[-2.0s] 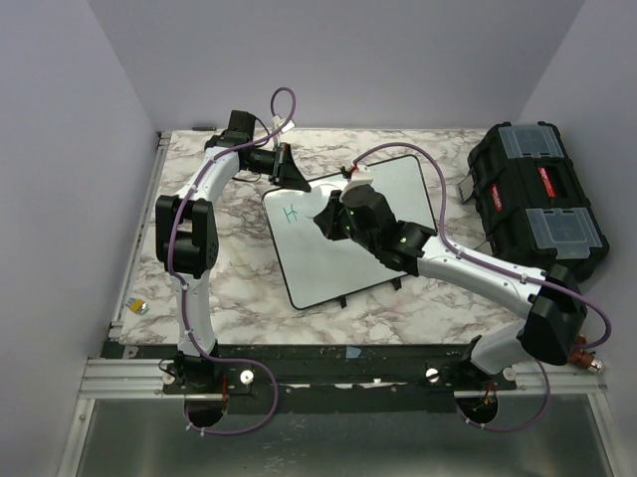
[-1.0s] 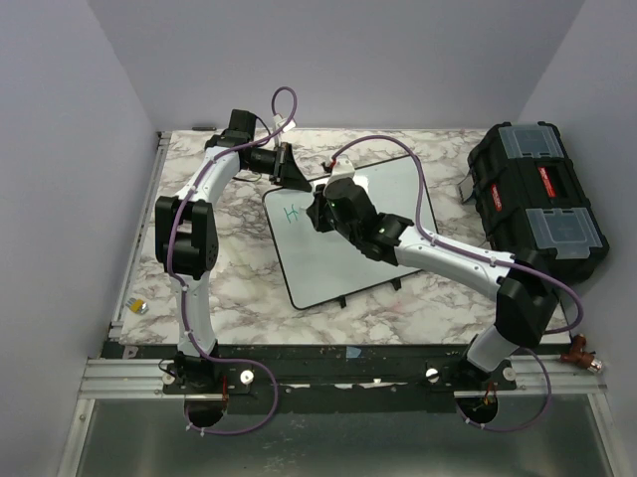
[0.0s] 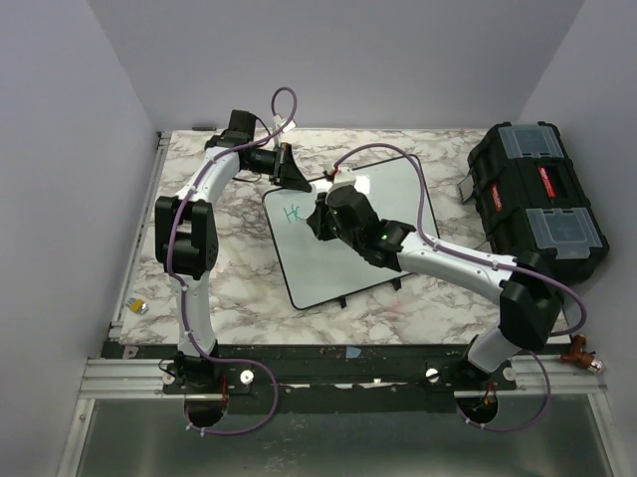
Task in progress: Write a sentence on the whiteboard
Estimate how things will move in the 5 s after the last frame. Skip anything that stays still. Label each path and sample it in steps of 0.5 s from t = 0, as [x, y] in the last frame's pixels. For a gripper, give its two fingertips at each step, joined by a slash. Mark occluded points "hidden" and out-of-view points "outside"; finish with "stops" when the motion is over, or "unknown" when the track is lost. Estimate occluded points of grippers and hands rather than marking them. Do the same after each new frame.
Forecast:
green whiteboard marker: [317, 221] [316, 215] [315, 211] [315, 209] [322, 205] [321, 206] [320, 205] [320, 208] [324, 214] [327, 220] [325, 214]
robot's right gripper: [311, 219]/[314, 218] [313, 210]/[316, 210] [308, 208]/[311, 208] [309, 207]/[312, 206] [317, 202]/[319, 202] [316, 205]/[318, 205] [315, 203]/[317, 203] [316, 206]/[319, 205] [321, 214]/[324, 214] [323, 224]/[326, 223] [319, 208]/[321, 208]

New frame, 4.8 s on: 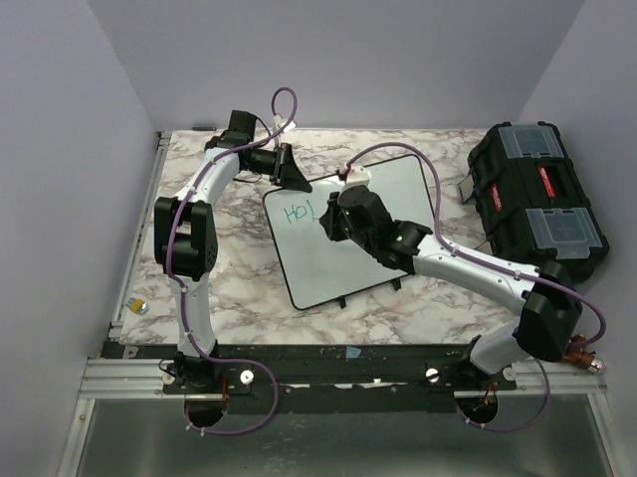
green whiteboard marker: [328, 221] [321, 207] [320, 204] hidden hidden [325, 209] [328, 211] [332, 212] [332, 212] [334, 211] hidden
robot's right gripper: [323, 219]/[325, 218] [315, 205]/[318, 205] [316, 201]/[319, 201] [320, 200]/[323, 200] [322, 205]/[325, 205] [319, 209]/[321, 208] [321, 207]/[324, 207] [326, 210]/[329, 209] [327, 211]/[330, 211] [330, 210]/[333, 210] [329, 205]/[332, 204]

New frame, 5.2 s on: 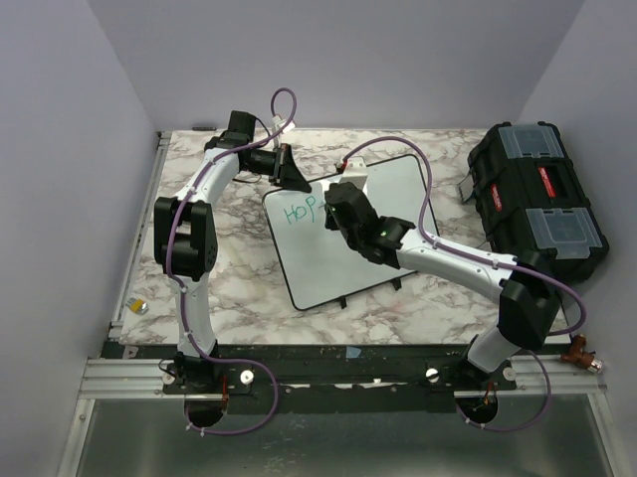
green whiteboard marker: hidden [329, 209] [333, 214] [336, 219] hidden hidden [357, 205] [332, 226] [307, 245] [299, 249] [302, 256]
robot's right gripper: [329, 205]/[331, 205] [324, 207]/[327, 207] [328, 215]/[331, 214] [335, 217]/[338, 217] [342, 183]/[345, 183] [361, 182]/[364, 182] [351, 203]/[354, 203] [314, 238]/[317, 237] [297, 246]/[300, 245] [291, 248]/[294, 247] [295, 253]/[297, 252]

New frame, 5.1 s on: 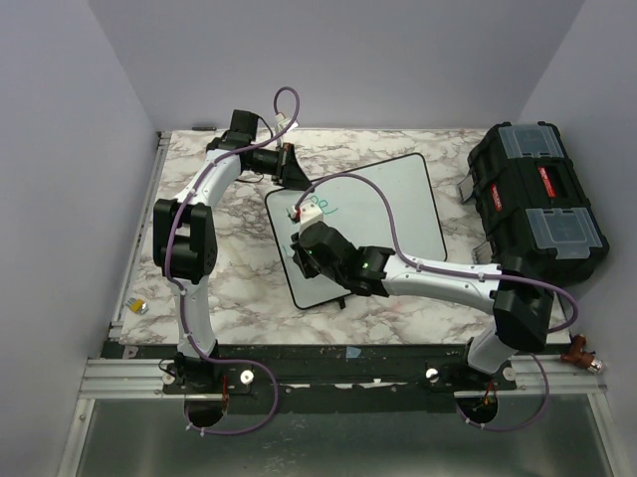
green whiteboard marker: [303, 257] [304, 259] [302, 251] [304, 247] [309, 249] [313, 251] [316, 252] [316, 251] [316, 250] hidden hidden
robot's right gripper: [296, 256]/[299, 255] [299, 258]/[302, 257] [296, 250]/[298, 248] [300, 242]/[303, 241] [304, 252]/[307, 251] [306, 256]/[309, 255] [312, 247]/[314, 246] [312, 251]/[314, 250] [310, 248]/[313, 247] [309, 246]/[311, 245] [313, 242]/[316, 241]

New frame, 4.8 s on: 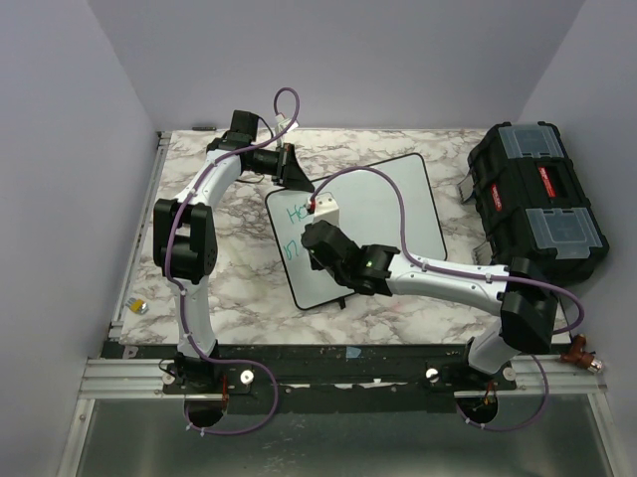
green whiteboard marker: hidden hidden hidden [318, 251] hidden hidden [326, 242] [331, 247] [331, 246] hidden hidden
robot's right gripper: [311, 244]/[314, 243] [311, 241]/[313, 240] [308, 246]/[310, 245] [314, 250]/[317, 249] [320, 242]/[323, 241] [319, 236]/[322, 235] [322, 241]/[325, 240] [328, 247]/[331, 246] [329, 244]/[332, 244] [329, 236]/[332, 236] [337, 231]/[340, 231]

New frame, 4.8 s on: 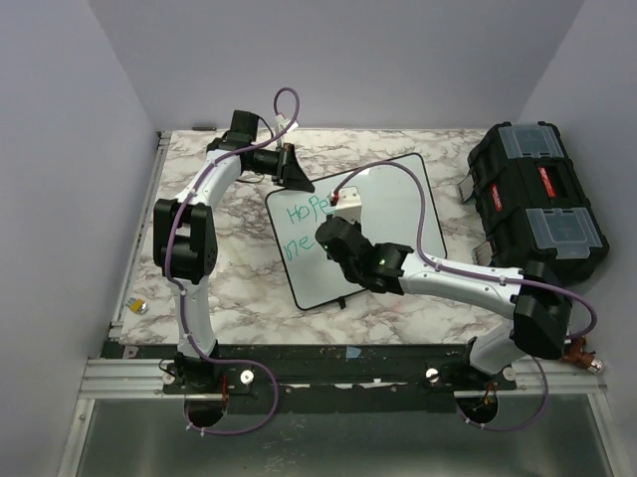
green whiteboard marker: hidden hidden [344, 239] [346, 238] [347, 236] [343, 236] [349, 238] [353, 228] [351, 226] [348, 227] [349, 232]
robot's right gripper: [332, 233]/[335, 232] [340, 237]/[343, 237] [338, 237]/[341, 237] [342, 236]/[345, 236] [342, 233]/[345, 233] [337, 235]/[340, 234] [342, 241]/[345, 241] [347, 220]/[350, 220] [345, 219]/[348, 218] [342, 225]/[345, 225] [344, 228]/[347, 228]

